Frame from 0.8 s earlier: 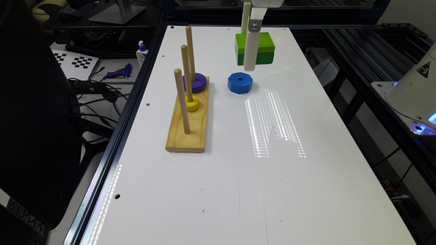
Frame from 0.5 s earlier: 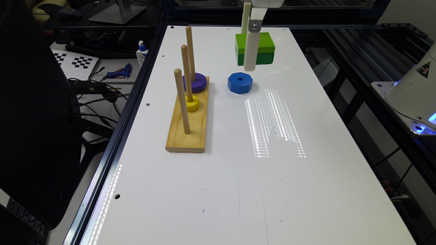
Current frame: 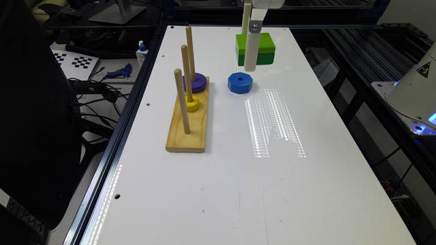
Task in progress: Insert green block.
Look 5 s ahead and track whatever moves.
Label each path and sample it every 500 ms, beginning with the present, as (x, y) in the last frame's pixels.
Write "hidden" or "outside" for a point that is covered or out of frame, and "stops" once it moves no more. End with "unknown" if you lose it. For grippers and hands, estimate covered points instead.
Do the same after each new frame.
green block: (255, 49) (246, 50) (234, 51) (214, 52) (198, 53) (182, 53) (182, 53) (183, 57) stops
gripper: (250, 58) (248, 57) (231, 59) (214, 60) (204, 56) (186, 62) (185, 62) (186, 66) stops

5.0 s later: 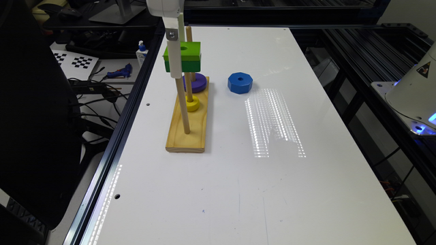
green block: (183, 57) (182, 58) (181, 61) (181, 63) (179, 64) (177, 64) (178, 67) (180, 70) stops
gripper: (186, 66) (186, 66) (186, 70) (185, 71) (184, 72) (181, 72) (181, 73) (185, 76) stops

